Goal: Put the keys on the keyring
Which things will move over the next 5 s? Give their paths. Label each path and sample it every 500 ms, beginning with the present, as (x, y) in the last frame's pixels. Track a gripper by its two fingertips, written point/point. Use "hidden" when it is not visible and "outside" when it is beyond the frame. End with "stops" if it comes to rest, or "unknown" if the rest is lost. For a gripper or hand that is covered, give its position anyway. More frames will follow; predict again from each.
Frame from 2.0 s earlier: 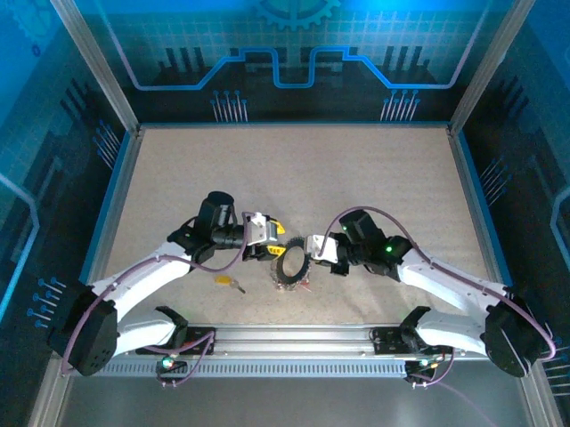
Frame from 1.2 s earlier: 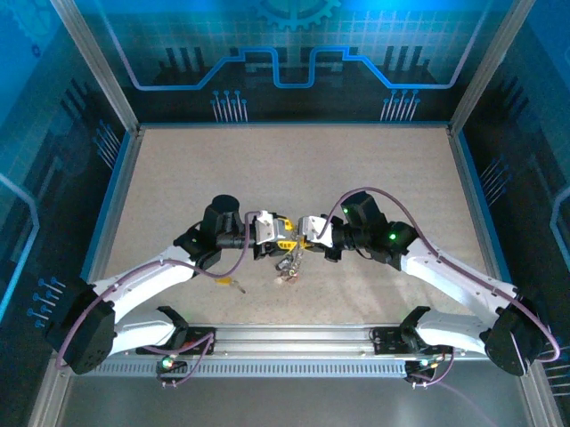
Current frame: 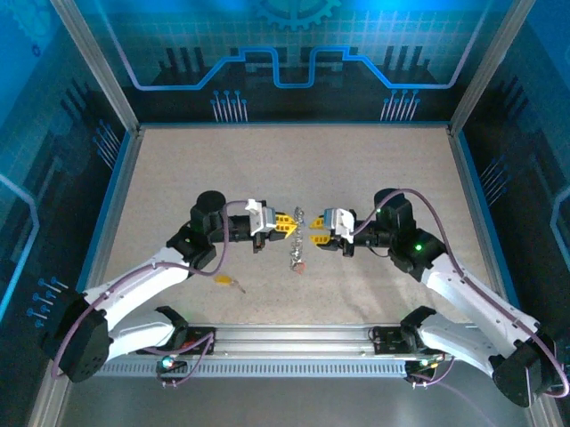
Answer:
robot's left gripper: (296, 226)/(296, 226) (299, 223)/(299, 224) (300, 225)/(300, 226) (301, 222)/(301, 231) (300, 226)/(301, 229) (303, 230)/(303, 234) (302, 231)/(302, 232) (307, 220)/(307, 221) stops
robot's right gripper: (310, 236)/(311, 228) (306, 226)/(306, 219) (303, 226)/(304, 220) (304, 225)/(304, 225) (306, 228)/(306, 228) (305, 231)/(305, 231) (305, 234)/(306, 228) (306, 230)/(307, 222) (311, 224)/(312, 218) stops

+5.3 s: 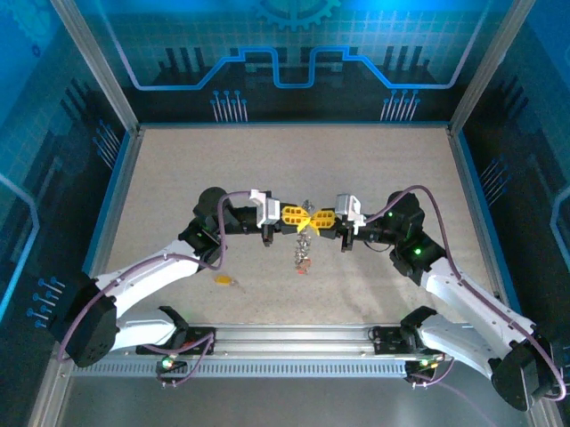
large metal keyring with attached keys: (305, 235) (305, 239) (305, 244) (309, 236) (309, 232) (309, 233) (310, 235) (309, 236) (308, 235) (308, 247) (309, 261)
robot's left gripper: (310, 219)/(310, 219) (308, 226)/(308, 227) (307, 229)/(307, 229) (312, 218)/(312, 219) (312, 213)/(312, 214) (311, 219)/(311, 225) (310, 223)/(310, 223) (312, 217)/(312, 218) (312, 208)/(312, 227) (283, 201)/(294, 240) (244, 214)/(270, 227)
robot's right gripper: (309, 221)/(309, 221) (309, 227)/(309, 227) (309, 230)/(309, 230) (312, 223)/(313, 218) (313, 215)/(313, 215) (313, 220)/(313, 220) (313, 223)/(313, 223) (311, 221)/(312, 216) (312, 212)/(312, 212) (314, 239)/(314, 239) (313, 242)/(313, 242)

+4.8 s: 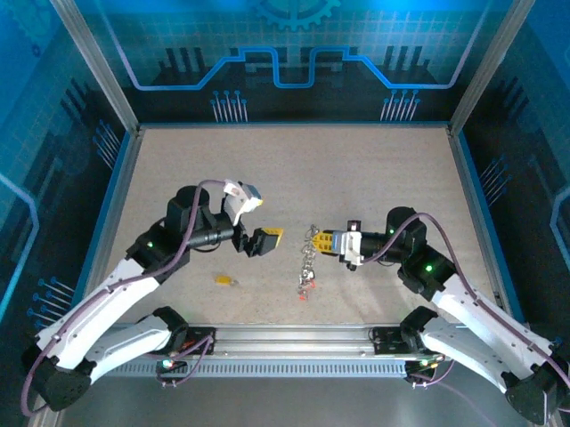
large metal keyring with attached keys: (308, 260) (309, 262) (310, 264) (311, 266) (310, 260) (310, 254) (312, 265) (311, 258) (308, 262) (304, 265) (301, 269)
key with yellow tag: (229, 283) (230, 283) (231, 283) (232, 283) (232, 283) (233, 283) (233, 284) hidden hidden hidden (291, 256)
robot's left gripper: (263, 202)/(282, 230) (222, 260)/(246, 259) (224, 275)/(234, 270) (226, 281)/(233, 276) (227, 282)/(233, 277) (231, 279)/(231, 278) (231, 282)/(234, 280) (246, 268)/(247, 268) (267, 238)/(267, 239) (286, 247)/(286, 247) (293, 254)/(293, 254)
robot's right gripper: (313, 240)/(313, 240) (315, 245)/(315, 244) (315, 245)/(315, 245) (315, 246)/(315, 246) (315, 246)/(315, 246) (316, 246)/(316, 246) (316, 245)/(316, 245) (317, 245)/(317, 245) (313, 249)/(313, 249) (308, 253)/(308, 253) (302, 254)/(302, 254)

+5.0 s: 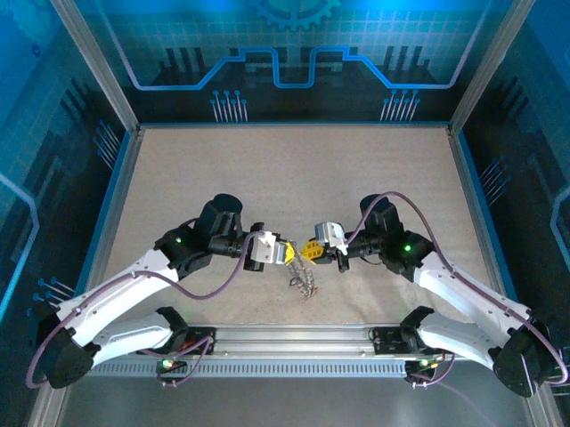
large metal keyring with attached keys: (301, 269) (301, 266) (302, 263) (306, 262) (302, 257) (301, 256) (302, 256) (302, 256) (302, 261) stops
key with yellow tag: (291, 256) (292, 255) (292, 254) (295, 254) (298, 251) stops
robot's left gripper: (293, 254)/(293, 254) (296, 254)/(296, 254) (294, 252)/(294, 253) (296, 249)/(296, 257) (300, 236)/(301, 252) (300, 239)/(301, 248) (302, 245)/(302, 245) (302, 243)/(302, 244) (299, 248)/(299, 249) (301, 252)/(301, 252) (303, 245)/(303, 250)
robot's right gripper: (302, 254)/(302, 254) (302, 255)/(302, 254) (304, 248)/(304, 248) (306, 244)/(306, 244) (307, 242)/(307, 242) (308, 244)/(308, 244) (309, 243)/(309, 243) (308, 251)/(308, 244) (308, 252)/(308, 248) (306, 254)/(306, 251) (309, 249)/(309, 249)

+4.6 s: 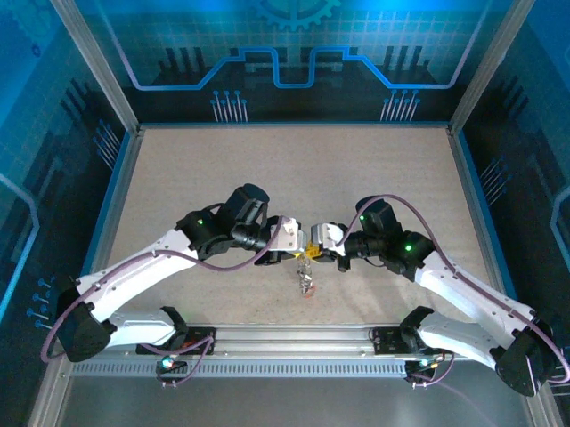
robot's left gripper: (300, 251)/(300, 252) (303, 244)/(303, 250) (305, 243)/(305, 244) (302, 241)/(302, 241) (303, 241)/(303, 246) (301, 242)/(301, 246) (301, 240)/(301, 241) (299, 234)/(300, 249) (297, 231)/(298, 243) (300, 235)/(301, 243) (298, 241)/(298, 241)
robot's right gripper: (306, 252)/(306, 252) (309, 248)/(309, 248) (309, 245)/(309, 243) (307, 245)/(308, 239) (307, 243)/(307, 243) (308, 242)/(308, 242) (307, 238)/(307, 237) (307, 238)/(307, 238) (306, 241)/(306, 241) (305, 241)/(305, 241) (305, 240)/(306, 233)

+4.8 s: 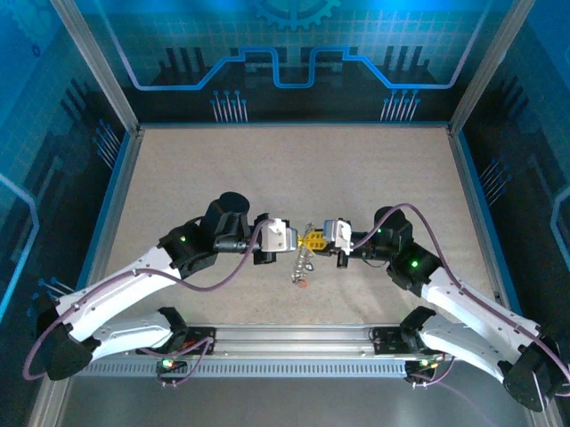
robot's left gripper: (300, 241)/(300, 241) (297, 241)/(297, 242) (298, 239)/(298, 246) (297, 233)/(297, 243) (297, 237)/(297, 238) (293, 241)/(293, 241) (291, 242)/(291, 243) (289, 239)/(289, 245) (292, 237)/(292, 238) (293, 229)/(294, 239) (291, 227)/(292, 235)

